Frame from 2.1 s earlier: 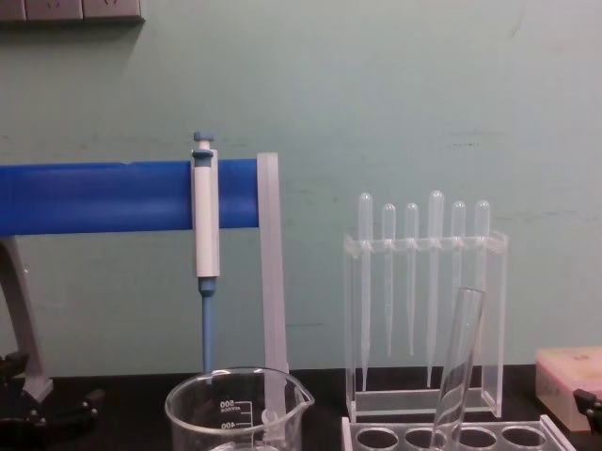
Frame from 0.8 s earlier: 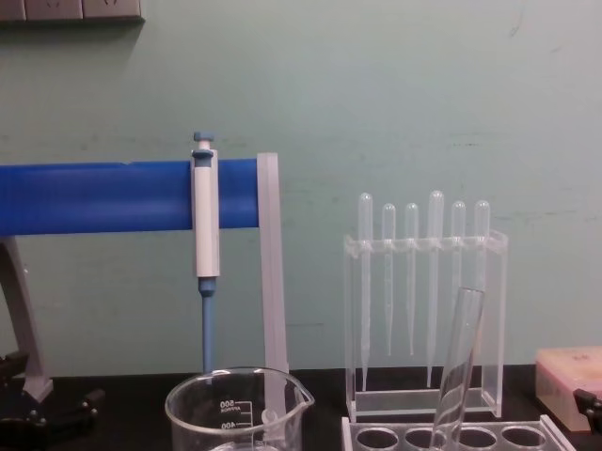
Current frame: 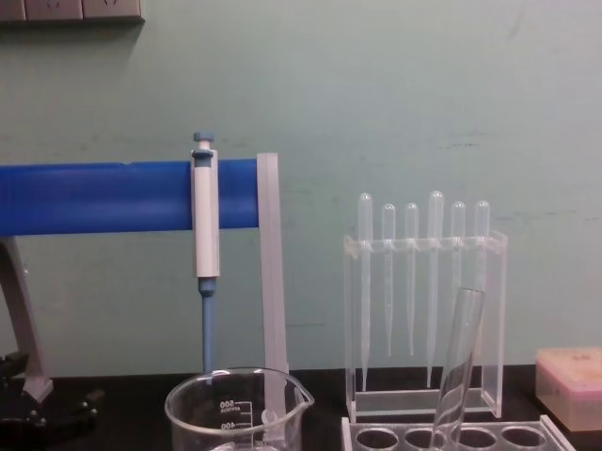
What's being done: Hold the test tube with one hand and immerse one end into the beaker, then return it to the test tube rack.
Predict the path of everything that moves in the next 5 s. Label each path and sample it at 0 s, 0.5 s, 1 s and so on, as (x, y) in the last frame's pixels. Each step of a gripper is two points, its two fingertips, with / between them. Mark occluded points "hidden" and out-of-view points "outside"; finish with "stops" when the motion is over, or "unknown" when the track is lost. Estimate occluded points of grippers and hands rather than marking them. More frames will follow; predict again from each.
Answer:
glass test tube: (451, 406) (451, 406) (451, 406) (451, 406) (451, 406) (451, 406) (447, 387) (443, 363) (445, 326) (424, 278) (374, 242)
robot's right gripper: outside (561, 387)/outside (477, 368)/(513, 339) (440, 350)/(477, 327) (427, 349)/(465, 327) (430, 345)/(460, 329) (444, 339)/(453, 334) (429, 295)/(439, 289) (429, 248)/(439, 242) (413, 200)/(423, 195) (358, 162)/(369, 158)

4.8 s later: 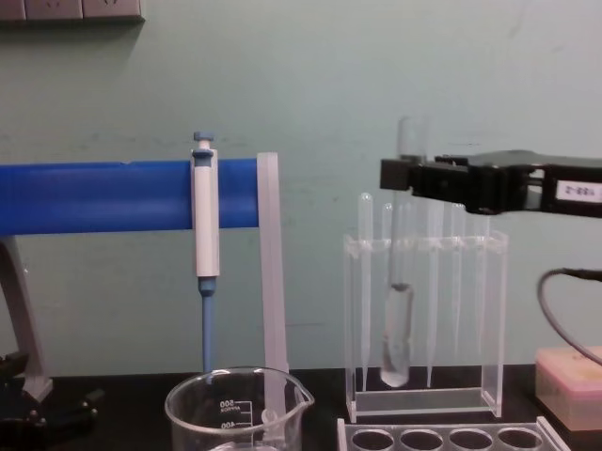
glass test tube: (404, 252) (329, 226) (278, 255) (248, 291) (250, 341) (253, 372) (254, 383) stops
robot's right gripper: (387, 174)/(398, 170) (310, 150)/(323, 146) (248, 158)/(262, 155) (222, 226)/(235, 220) (231, 281)/(244, 273) (233, 319)/(246, 310) stops

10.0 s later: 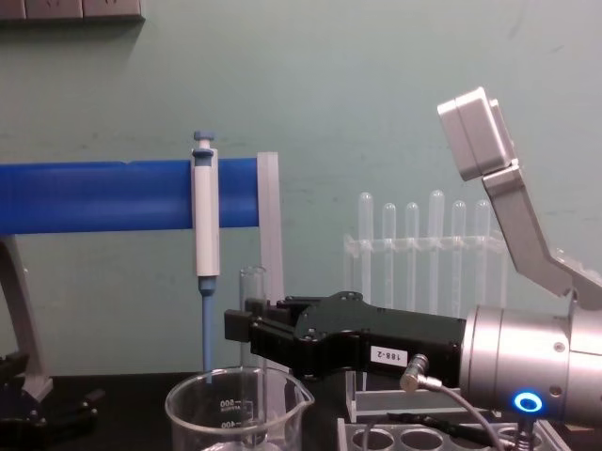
glass test tube: (254, 383) (254, 383) (254, 383) (254, 383) (239, 369) (232, 326) (252, 268) (312, 234) (387, 230) (443, 273) (459, 309)
robot's right gripper: (234, 324)/(247, 314) (234, 324)/(247, 314) (234, 324)/(247, 314) (234, 324)/(247, 314) (224, 316)/(237, 307) (197, 258)/(210, 249) (233, 192)/(245, 186) (276, 137)/(288, 132) (376, 150)/(386, 144) (432, 197)/(441, 188) (444, 236)/(453, 227)

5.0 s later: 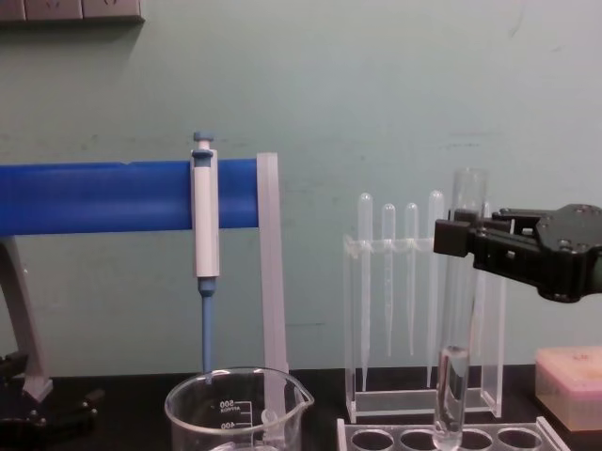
glass test tube: (459, 311) (443, 328) (443, 344) (444, 365) (443, 386) (442, 399) (441, 404) (440, 410) (431, 412) (418, 413) (405, 413)
robot's right gripper: (443, 237)/(453, 228) (428, 257)/(437, 248) (427, 273)/(437, 264) (428, 296)/(437, 286) (427, 322)/(436, 311) (423, 342)/(432, 331) (424, 343)/(433, 332) (419, 346)/(434, 327) (408, 358)/(441, 316) (407, 324)/(449, 276) (513, 285)/(577, 264)

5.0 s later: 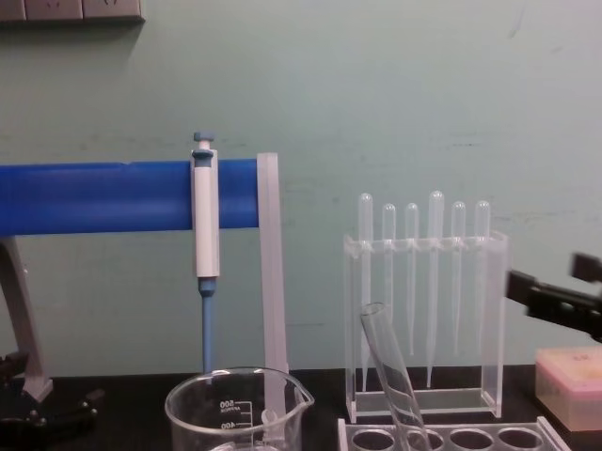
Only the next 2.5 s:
robot's right gripper: (513, 285)/(577, 264) (595, 345)/outside (584, 348)/outside stops

